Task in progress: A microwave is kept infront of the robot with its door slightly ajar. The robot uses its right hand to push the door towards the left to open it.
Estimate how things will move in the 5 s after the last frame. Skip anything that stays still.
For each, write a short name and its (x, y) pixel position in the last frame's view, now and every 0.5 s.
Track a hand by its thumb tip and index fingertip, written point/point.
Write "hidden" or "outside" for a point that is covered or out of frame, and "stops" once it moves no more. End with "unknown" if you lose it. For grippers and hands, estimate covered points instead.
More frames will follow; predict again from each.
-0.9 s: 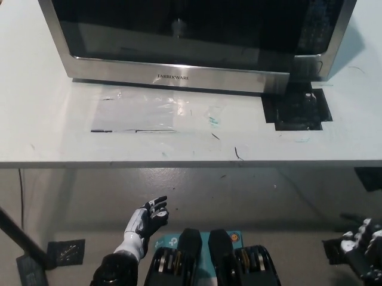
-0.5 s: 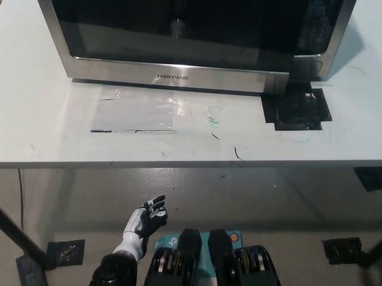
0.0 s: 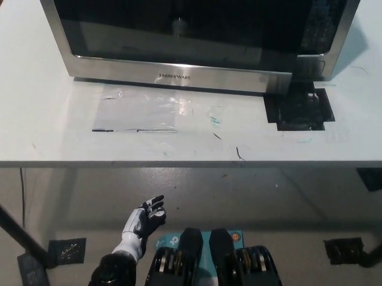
steel and black glass microwave door: (178, 39) (178, 39) (178, 39) (178, 39) (168, 42) (162, 53) (154, 67) (134, 80) (114, 92) (88, 106) (74, 113)
left robot hand: (163, 209)/(164, 196) (164, 209)/(165, 196) (165, 209)/(166, 196) (165, 209)/(166, 197) (166, 211)/(167, 198) (166, 214)/(170, 202) (167, 214)/(171, 203) (169, 211)/(171, 199) (167, 212)/(169, 200) (165, 214)/(168, 203) (168, 218)/(171, 206)
right robot hand: outside (371, 47)/(369, 34) (335, 40)/(338, 27) (314, 37)/(313, 25) (300, 42)/(293, 35) (288, 73)/(281, 62) (266, 106)/(258, 96) (220, 149)/(214, 140) (180, 179)/(173, 171) (143, 205)/(131, 196) (128, 218)/(116, 198)

